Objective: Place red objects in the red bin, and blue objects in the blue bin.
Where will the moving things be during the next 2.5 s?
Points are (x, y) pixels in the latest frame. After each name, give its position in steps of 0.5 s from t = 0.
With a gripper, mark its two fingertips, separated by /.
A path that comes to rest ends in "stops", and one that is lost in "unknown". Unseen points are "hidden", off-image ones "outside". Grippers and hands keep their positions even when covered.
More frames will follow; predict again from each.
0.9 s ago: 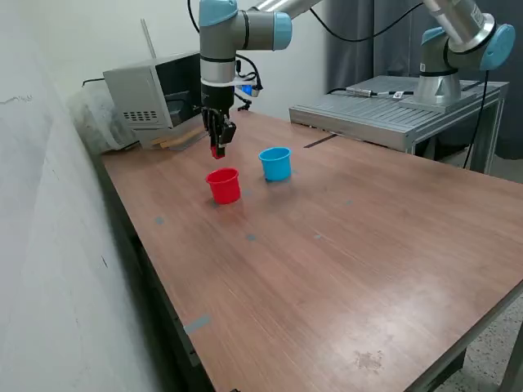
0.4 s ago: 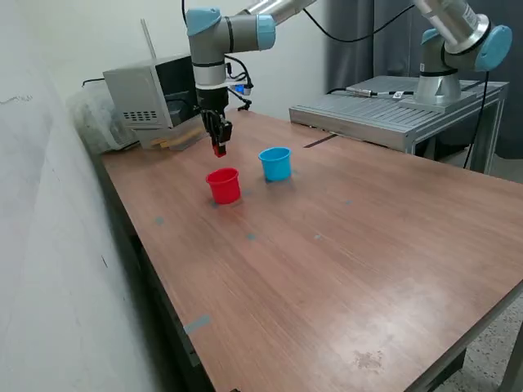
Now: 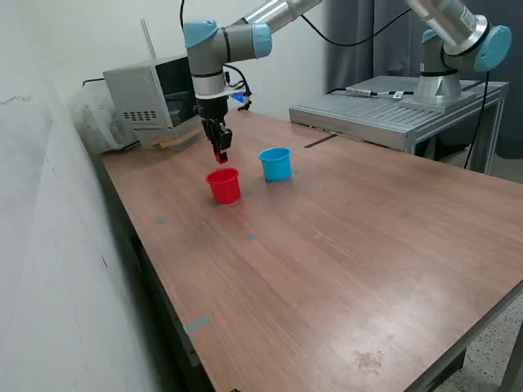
gripper: (221, 158)/(221, 158) (223, 164)/(223, 164) (218, 155)/(232, 166) (244, 130)/(263, 139) (289, 91)/(313, 97) (317, 69)/(342, 74)

